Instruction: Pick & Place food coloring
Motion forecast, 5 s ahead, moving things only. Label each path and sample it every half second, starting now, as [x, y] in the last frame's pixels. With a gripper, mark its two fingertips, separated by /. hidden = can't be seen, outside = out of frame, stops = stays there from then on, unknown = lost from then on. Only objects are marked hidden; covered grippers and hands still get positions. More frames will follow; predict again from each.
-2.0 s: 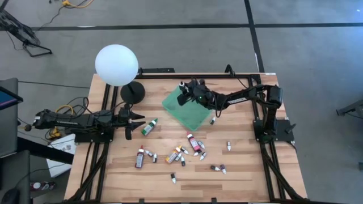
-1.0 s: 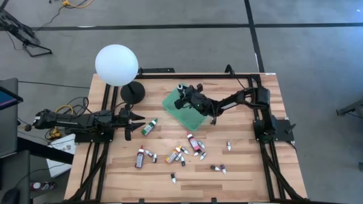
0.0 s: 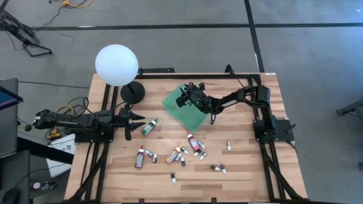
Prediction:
robot's right gripper: [181, 88]/[185, 85] [181, 88]/[185, 85] [180, 88]/[184, 86] [181, 86]/[184, 84] [180, 85]/[183, 83] [181, 83]/[184, 81] [180, 80]/[183, 78] [181, 83]/[184, 80] [186, 96]/[187, 94] [188, 94]/[188, 94] [188, 93]/[188, 93]

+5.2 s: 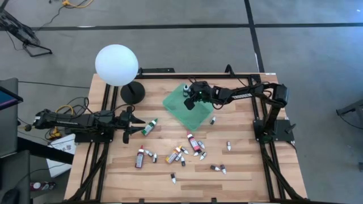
robot's left gripper: [146, 123]/[145, 128] [146, 123]/[145, 128] [146, 124]/[145, 128] [146, 124]/[145, 128] [146, 124]/[145, 128] [146, 124]/[145, 128] [146, 124]/[145, 128] [146, 124]/[145, 128] [146, 124]/[145, 128] [148, 125]/[147, 130] [162, 126]/[161, 131]
robot's right gripper: [188, 94]/[188, 94] [185, 95]/[185, 95] [188, 96]/[188, 96] [187, 93]/[187, 93] [186, 94]/[186, 94] [185, 93]/[185, 93] [183, 92]/[183, 92] [178, 97]/[178, 97] [184, 101]/[184, 101] [194, 108]/[194, 108] [198, 119]/[198, 119]

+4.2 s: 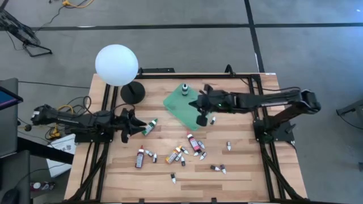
robot's left gripper: [147, 125]/[146, 129] [153, 125]/[152, 130] [161, 122]/[162, 127] [174, 122]/[174, 127] [162, 118]/[163, 123] [160, 114]/[162, 119] [152, 114]/[155, 118] [148, 117]/[151, 121] [154, 115]/[159, 122] [153, 116]/[158, 122] [147, 121]/[153, 127]
robot's right gripper: [190, 104]/[190, 104] [196, 112]/[196, 112] [202, 121]/[202, 121] [209, 128]/[209, 128] stops

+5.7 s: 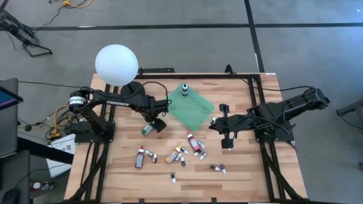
green food coloring bottle: [149, 127] [149, 127] [149, 129] [149, 129] [150, 130] [150, 131] [150, 132] [150, 134] [150, 135] [150, 137] [150, 138]
robot's left gripper: [152, 120]/[157, 126] [153, 120]/[158, 126] [151, 123]/[156, 129] [150, 126]/[154, 132] [152, 126]/[155, 131] [148, 129]/[151, 135] [155, 127]/[157, 133] [154, 129]/[155, 133] [152, 132]/[154, 136] stops

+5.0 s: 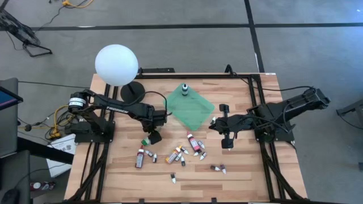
green food coloring bottle: [150, 138] [149, 138] [148, 138] [147, 137] [146, 136] [145, 135] [144, 135] [144, 136] stops
robot's left gripper: [152, 132]/[155, 138] [156, 129]/[159, 135] [153, 131]/[155, 137] [150, 130]/[154, 136] [148, 131]/[152, 136] [149, 132]/[151, 135] [150, 133]/[151, 137] [150, 134]/[151, 138] [147, 134]/[148, 139] stops

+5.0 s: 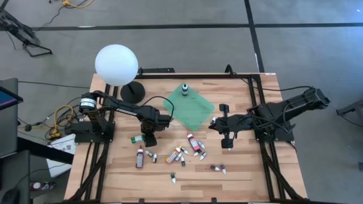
robot's left gripper: [146, 135]/[147, 140] [146, 134]/[147, 139] [146, 134]/[147, 138] [147, 135]/[147, 138] [147, 135]/[148, 138] [147, 135]/[148, 139] [157, 132]/[158, 136] [169, 126]/[169, 131] [175, 122]/[175, 126] [179, 115]/[179, 120] [185, 99]/[186, 104]

